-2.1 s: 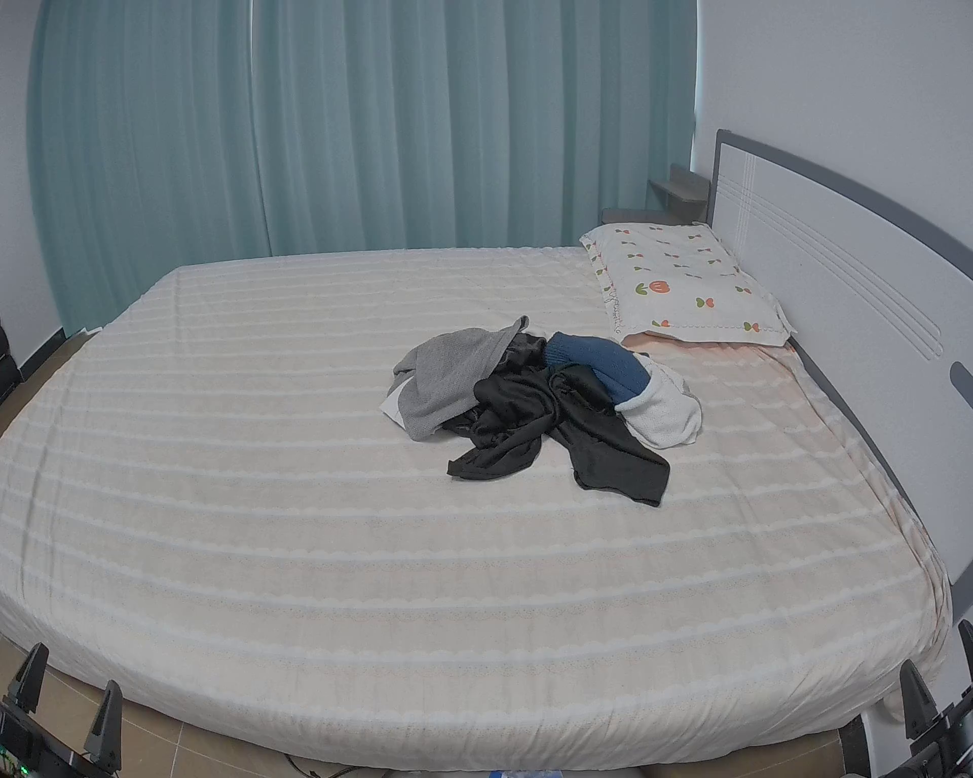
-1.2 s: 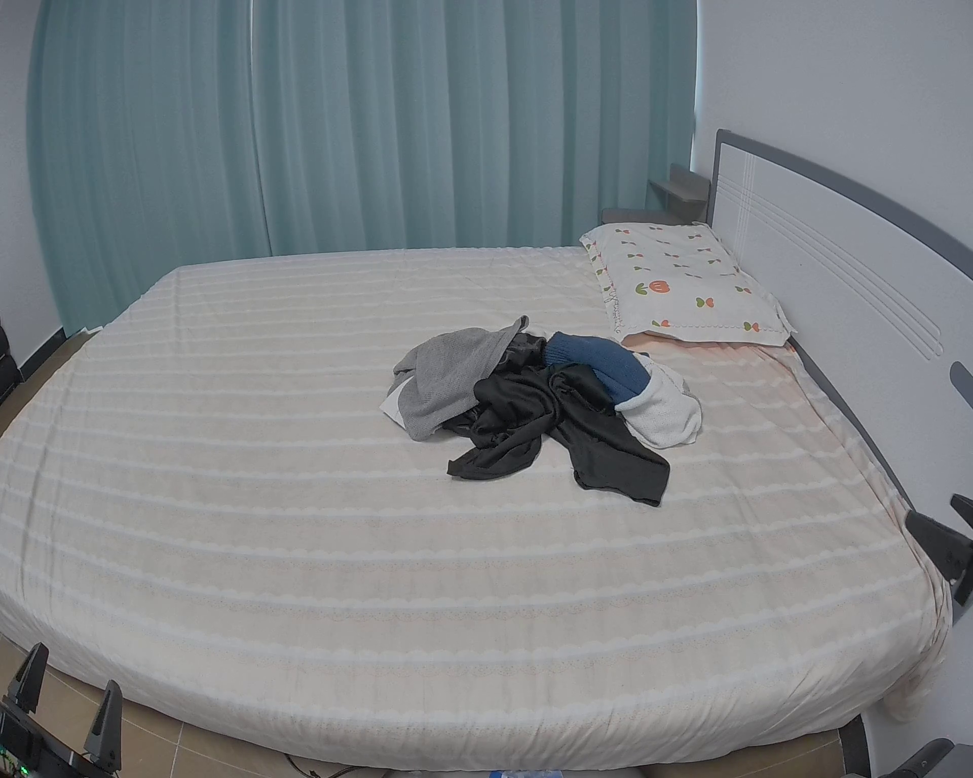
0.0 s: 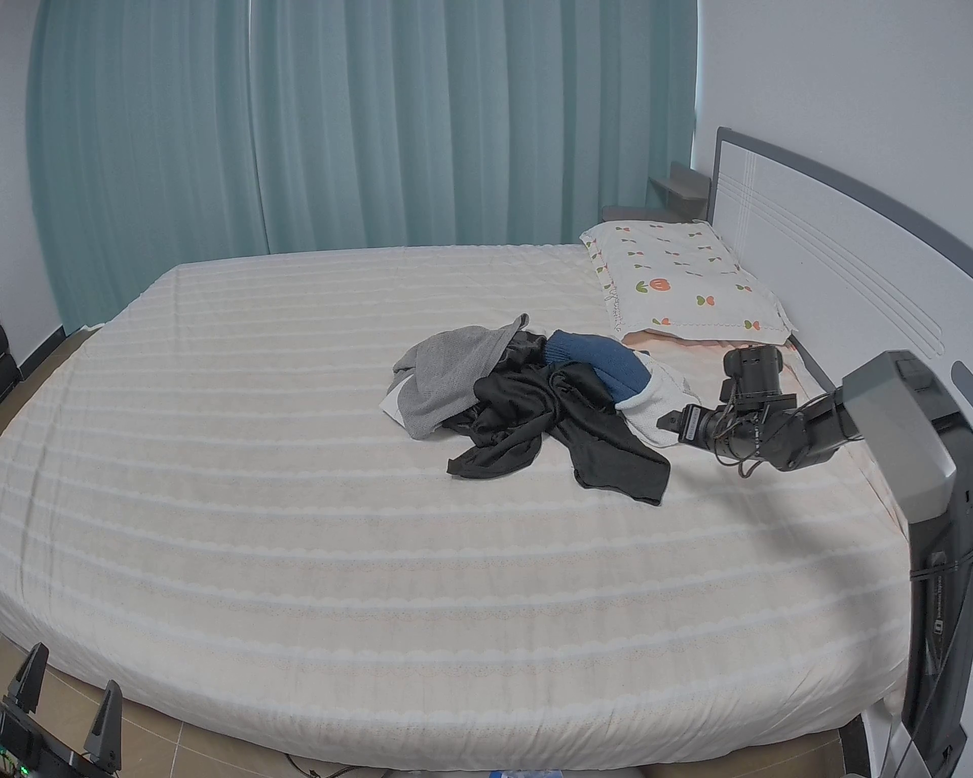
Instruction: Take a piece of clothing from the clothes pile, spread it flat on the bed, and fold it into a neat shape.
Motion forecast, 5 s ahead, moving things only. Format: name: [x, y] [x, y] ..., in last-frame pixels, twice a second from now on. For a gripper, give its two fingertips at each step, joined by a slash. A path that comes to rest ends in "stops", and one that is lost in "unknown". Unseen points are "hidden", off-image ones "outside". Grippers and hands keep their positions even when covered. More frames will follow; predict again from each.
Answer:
black T-shirt: [556, 429] [556, 429] [556, 429] [560, 431] [570, 437] [579, 443] [607, 435] [633, 427] [633, 430] [635, 429] [640, 417]
robot's left gripper: [47, 647]/[115, 684] [46, 647]/[115, 684] [47, 647]/[115, 684] [47, 647]/[115, 684] [47, 647]/[115, 684] [50, 647]/[120, 688] outside/[0, 553] [148, 503]/[218, 542] [311, 536]/[384, 562] [417, 505]/[482, 527] [440, 484]/[500, 505]
robot's right gripper: [658, 421]/[710, 439] [628, 452]/[678, 470] [610, 452]/[660, 469] [636, 470]/[639, 471] [644, 480]/[647, 482] [681, 404]/[683, 407] [713, 305]/[714, 310] [711, 287]/[711, 292] [710, 299]/[710, 304] [721, 280]/[722, 284] [724, 257]/[725, 262]

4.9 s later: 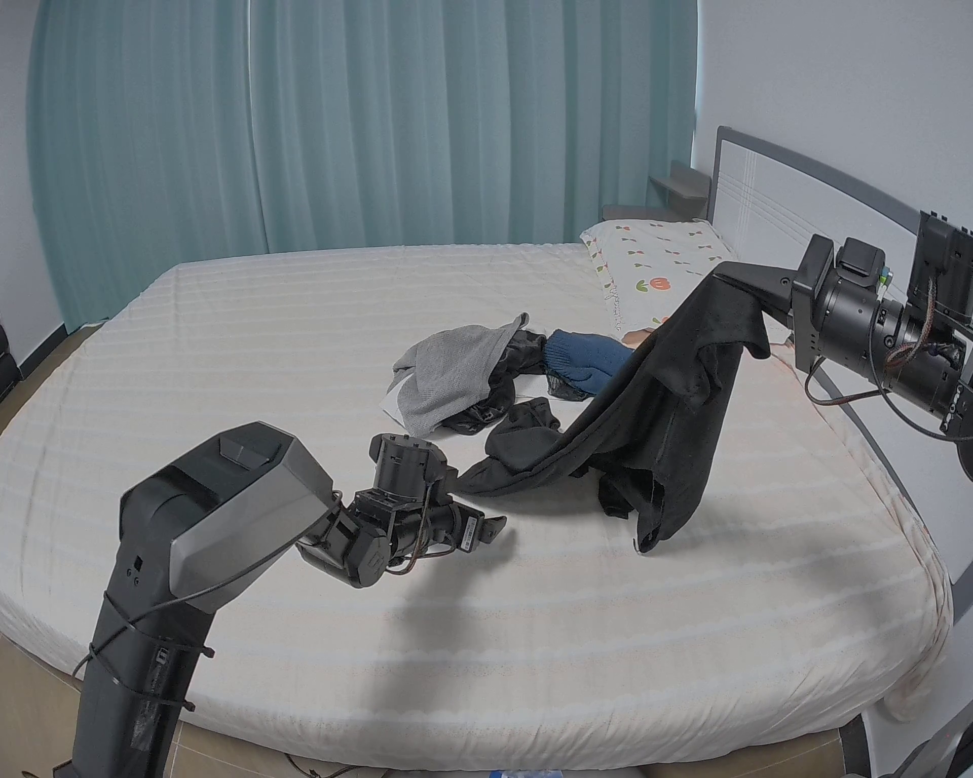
black T-shirt: [640, 418] [642, 415] [640, 420] [626, 444] [623, 415] [569, 491] [558, 498] [553, 495] [567, 497] [576, 494] [569, 486]
robot's left gripper: [440, 491]/[500, 514] [447, 472]/[504, 486] [468, 501]/[471, 502] [454, 447]/[458, 446] [422, 388]/[426, 385] [411, 473]/[415, 470] [407, 501]/[411, 498] [398, 502]/[402, 499] [375, 480]/[378, 476] [345, 459]/[349, 456] [322, 453]/[326, 449]
robot's right gripper: [724, 259]/[725, 264] [724, 254]/[725, 259] [730, 262]/[731, 266] [709, 280]/[710, 284] [708, 240]/[710, 244] [671, 382]/[673, 385] [664, 405]/[666, 408] [665, 407]/[667, 410] [682, 394]/[684, 397] [696, 361]/[698, 364] [698, 346]/[700, 349]

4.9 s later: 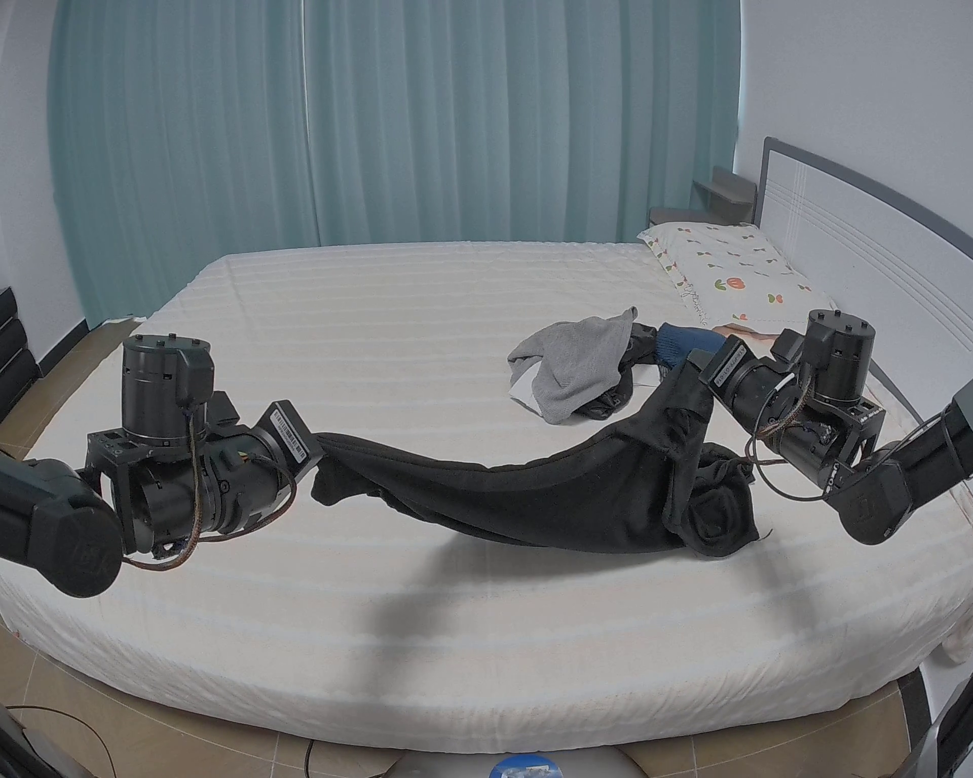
black T-shirt: [572, 485] [558, 491] [549, 497] [550, 500] [553, 515] [540, 497] [517, 410] [566, 380] [550, 451] [555, 524] [555, 555]
robot's left gripper: [326, 452]/[329, 448] [297, 444]/[300, 439] [283, 440]/[286, 436] [290, 444]/[293, 440] [293, 482]/[296, 478] [262, 472]/[266, 468] [216, 344]/[219, 338] [247, 284]/[250, 278] [309, 337]/[312, 333] [354, 377]/[357, 373] [374, 425]/[385, 412]
robot's right gripper: [697, 348]/[700, 351] [693, 347]/[695, 350] [691, 346]/[694, 350] [692, 347]/[694, 350] [708, 379]/[711, 382] [775, 363]/[777, 366] [873, 137]/[874, 143] [809, 78]/[811, 83] [716, 186]/[718, 190] [695, 284]/[697, 287] [677, 347]/[695, 364]

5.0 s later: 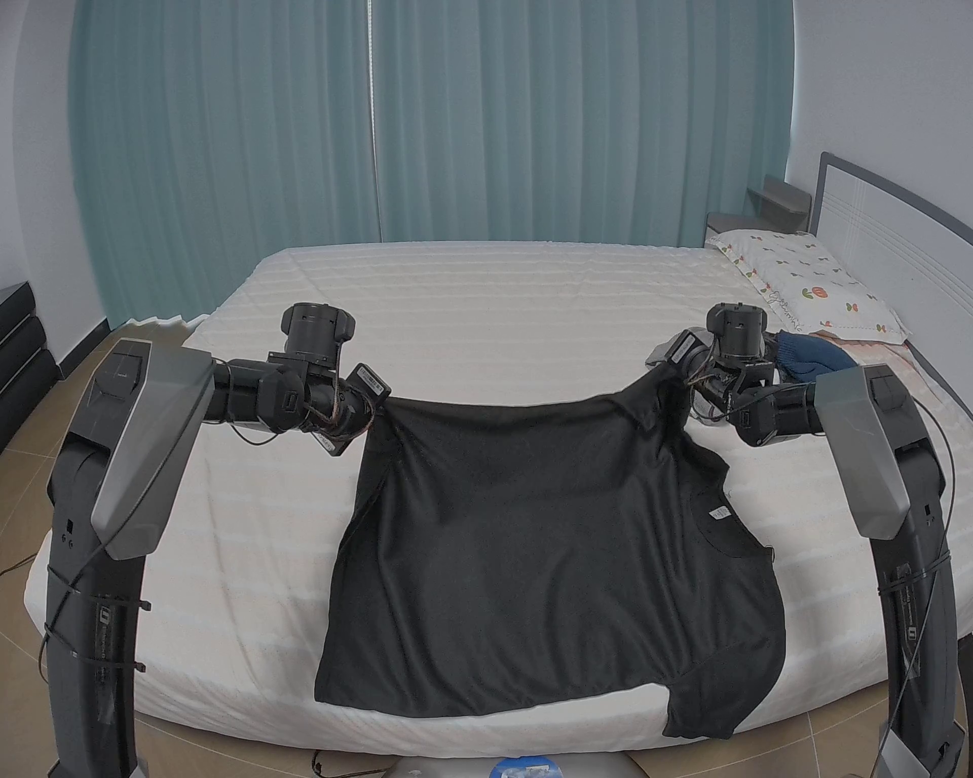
black T-shirt: [555, 555] [555, 563] [555, 571] [555, 571] [532, 573] [508, 574] [509, 536] [509, 524] stops
robot's left gripper: [374, 425]/[385, 412] [349, 483]/[391, 432] [340, 524]/[385, 469] [329, 579]/[367, 519] [324, 616]/[360, 556] [322, 618]/[359, 557] [302, 631]/[345, 577] [277, 640]/[325, 596] [279, 623]/[324, 578] [298, 604]/[301, 600] [291, 609]/[294, 606]
robot's right gripper: [677, 347]/[695, 364] [677, 392]/[716, 428] [699, 430]/[734, 474] [729, 454]/[757, 502] [730, 474]/[757, 521] [721, 486]/[749, 532] [716, 503]/[749, 544] [710, 517]/[746, 554] [703, 523]/[741, 558] [701, 548]/[745, 571] [681, 569]/[727, 587]

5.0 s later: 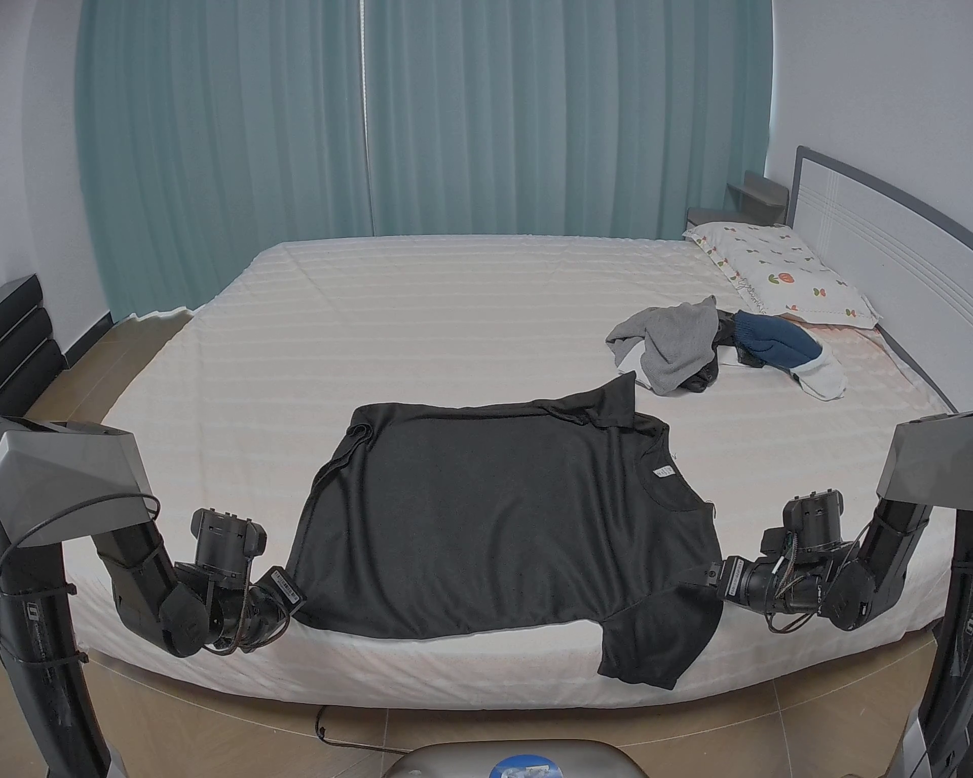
black T-shirt: [509, 524] [509, 524] [511, 525] [511, 526] [509, 527] [512, 530] [524, 543] [530, 565] [532, 594] [529, 609] [529, 608]
robot's left gripper: [291, 609]/[294, 606] [288, 608]/[290, 606] [278, 614]/[282, 611] [271, 625]/[288, 613] [248, 616]/[295, 574] [240, 604]/[285, 559] [244, 601]/[286, 554] [247, 593]/[286, 542] [249, 592]/[288, 541] [273, 530]/[312, 477] [327, 507]/[367, 459]
robot's right gripper: [681, 569]/[727, 587] [702, 587]/[709, 590] [725, 609]/[727, 609] [713, 610]/[739, 613] [700, 568]/[747, 589] [702, 535]/[745, 563] [704, 526]/[746, 555] [718, 503]/[758, 535] [719, 501]/[759, 534] [710, 506]/[749, 540] [703, 511]/[742, 545]

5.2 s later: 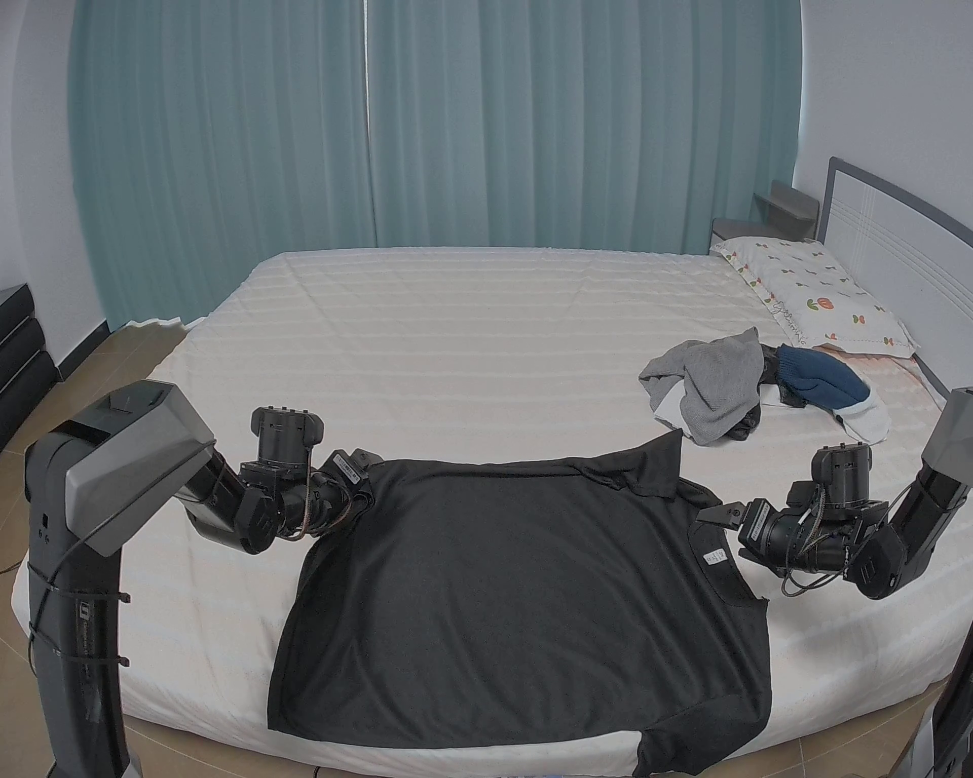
robot's left gripper: [339, 509]/[379, 463] [344, 508]/[383, 463] [343, 482]/[345, 479] [309, 451]/[311, 448] [297, 461]/[307, 446] [284, 480]/[307, 430] stops
robot's right gripper: [702, 510]/[741, 545] [700, 512]/[739, 547] [699, 515]/[739, 549] [698, 513]/[738, 547] [697, 492]/[734, 531] [656, 464]/[694, 504] [599, 463]/[644, 498] [599, 416]/[640, 451] [636, 381]/[674, 409] [675, 402]/[710, 432] [674, 436]/[709, 460]

